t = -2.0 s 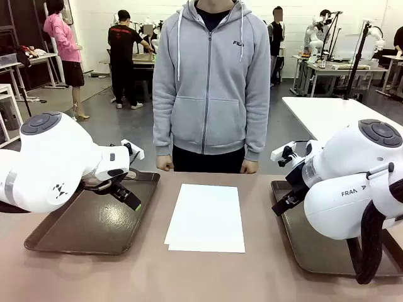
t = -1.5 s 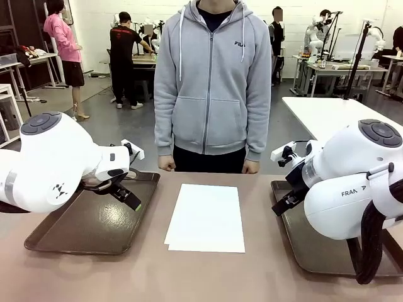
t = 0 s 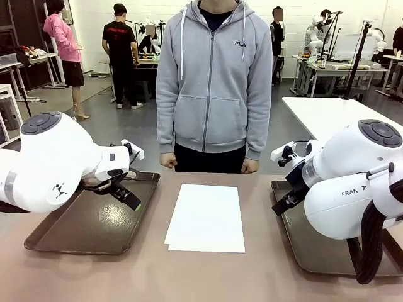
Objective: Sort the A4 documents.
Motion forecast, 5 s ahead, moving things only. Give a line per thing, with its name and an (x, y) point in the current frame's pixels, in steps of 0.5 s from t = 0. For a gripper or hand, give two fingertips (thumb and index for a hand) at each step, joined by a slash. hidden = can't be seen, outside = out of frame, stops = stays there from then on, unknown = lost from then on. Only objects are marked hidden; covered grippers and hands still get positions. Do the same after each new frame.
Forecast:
hand on the left: (176, 165)/(171, 167) (176, 165)/(170, 167) (175, 165)/(170, 167) (175, 165)/(170, 167) (175, 165)/(170, 167) (176, 165)/(171, 167) (176, 165)/(171, 167) (182, 167)/(173, 167) (182, 168)/(171, 171) (184, 174)/(170, 180) (190, 187)/(175, 191)
hand on the right: (242, 171)/(247, 172) (242, 171)/(247, 172) (241, 171)/(246, 172) (241, 171)/(246, 172) (241, 171)/(246, 172) (241, 171)/(246, 172) (241, 171)/(246, 172) (241, 171)/(246, 172) (241, 173)/(249, 176) (239, 178)/(250, 183) (231, 186)/(241, 195)
robot's left gripper: (137, 207)/(117, 193) (113, 188)/(91, 175) (89, 163)/(67, 152) (79, 169)/(60, 160) (79, 171)/(62, 163) (78, 165)/(63, 156) stops
robot's right gripper: (297, 197)/(275, 211) (335, 168)/(310, 180) (357, 167)/(336, 175) (366, 164)/(347, 167) (361, 159)/(343, 161) stops

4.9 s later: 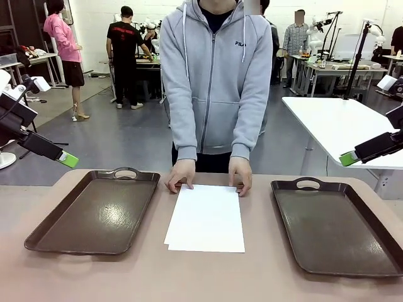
white A4 sheet: (208, 216) (203, 215) (200, 214) (216, 196) (233, 190) (225, 178) (222, 152) (222, 147) (222, 148) (220, 143) (214, 143)
hand on the left: (191, 187)/(176, 192) (185, 185)/(175, 185) (175, 178)/(169, 179) (184, 165)/(182, 169) (209, 169)/(202, 175) (201, 166)/(195, 171) (195, 142)/(189, 146) (195, 134)/(189, 138) (191, 135)/(185, 139) (187, 135)/(180, 138) (182, 136)/(175, 138)
hand on the right: (231, 186)/(241, 195) (232, 186)/(240, 194) (233, 185)/(240, 193) (229, 180)/(234, 192) (232, 179)/(238, 191) (245, 174)/(251, 186) (251, 145)/(258, 151) (252, 138)/(259, 142) (249, 137)/(257, 142) (256, 132)/(260, 136) (312, 152)/(333, 164)

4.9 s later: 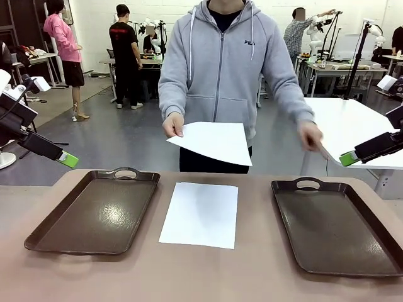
white A4 sheet: (215, 142) (213, 146) (211, 147) (207, 148) stops
hand on the right: (308, 148)/(329, 160) (328, 169)/(351, 181) (322, 171)/(345, 185) (320, 168)/(344, 181) (318, 167)/(341, 180) stops
robot's right gripper: (360, 160)/(342, 162) (360, 160)/(342, 162) (360, 160)/(342, 162) (360, 160)/(342, 162) (360, 160)/(342, 162) (320, 166)/(305, 158) (277, 155)/(262, 140) (259, 162)/(250, 141) (242, 164)/(234, 142) (232, 166)/(226, 143) (228, 159)/(224, 136)

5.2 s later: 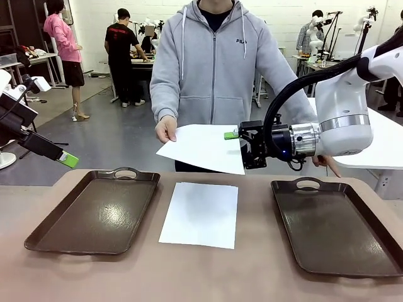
white A4 sheet: (207, 148) (207, 149) (206, 150) (205, 150) (205, 157) (215, 162) (215, 163) (215, 164) (242, 140) (273, 153) (294, 167)
hand on the left: (175, 140)/(168, 143) (176, 140)/(169, 143) (176, 141)/(169, 144) (176, 141)/(169, 145) (171, 144)/(169, 150) (186, 153)/(188, 156) (178, 164)/(175, 166) (178, 169)/(172, 171) stops
robot's right gripper: (227, 159)/(224, 137) (223, 154)/(222, 142) (224, 149)/(223, 147) (224, 149)/(224, 149) (223, 151)/(223, 151) (225, 150)/(225, 150) (225, 150)/(225, 150) (225, 150)/(225, 150) (252, 131)/(252, 130) (296, 138)/(295, 138) (321, 153)/(321, 153)

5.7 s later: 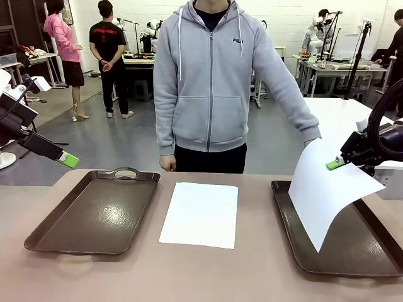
white A4 sheet: (324, 187) (319, 195) (319, 195) (322, 200) (325, 206) (326, 211) (327, 216) (328, 218) (329, 218) (330, 221) (331, 222)
hand on the right: (311, 162)/(333, 174) (310, 162)/(332, 174) (310, 162)/(332, 174) (311, 162)/(333, 174) (312, 162)/(334, 174) (312, 163)/(333, 174) (312, 163)/(333, 174) (312, 163)/(333, 174) (296, 158)/(312, 166) (259, 157)/(264, 160) (244, 165)/(248, 169)
robot's right gripper: (328, 169)/(328, 169) (326, 178)/(326, 178) (325, 179)/(325, 179) (327, 183)/(327, 183) (334, 191)/(334, 190) (339, 198)/(339, 198) (341, 205)/(341, 205) (343, 209)/(341, 208) (350, 211)/(339, 204) (362, 211)/(342, 201) (370, 207)/(345, 196)

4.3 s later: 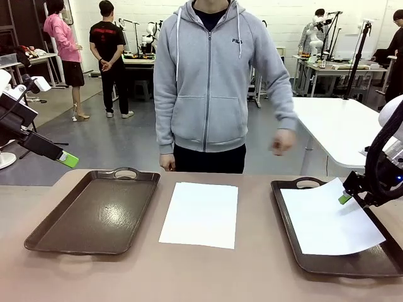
hand on the left: (174, 168)/(169, 170) (172, 168)/(167, 170) (173, 168)/(169, 170) (174, 168)/(170, 170) (174, 168)/(170, 170) (174, 168)/(169, 170) (173, 168)/(168, 170) (172, 168)/(168, 170) (173, 168)/(168, 170) (176, 170)/(169, 173) (183, 174)/(169, 180)
hand on the right: (273, 150)/(279, 155) (244, 164)/(248, 167) (243, 166)/(248, 170) (244, 165)/(249, 169) (244, 165)/(248, 169) (244, 166)/(248, 169) (244, 166)/(249, 170) (244, 166)/(249, 170) (245, 166)/(249, 170) (243, 169)/(249, 173) (237, 174)/(247, 179)
robot's right gripper: (356, 211)/(340, 202) (369, 209)/(344, 197) (370, 207)/(345, 196) (370, 207)/(345, 196) (370, 207)/(345, 196) (372, 200)/(347, 191) (374, 157)/(353, 157) (348, 139)/(344, 143) (341, 141)/(338, 146) stops

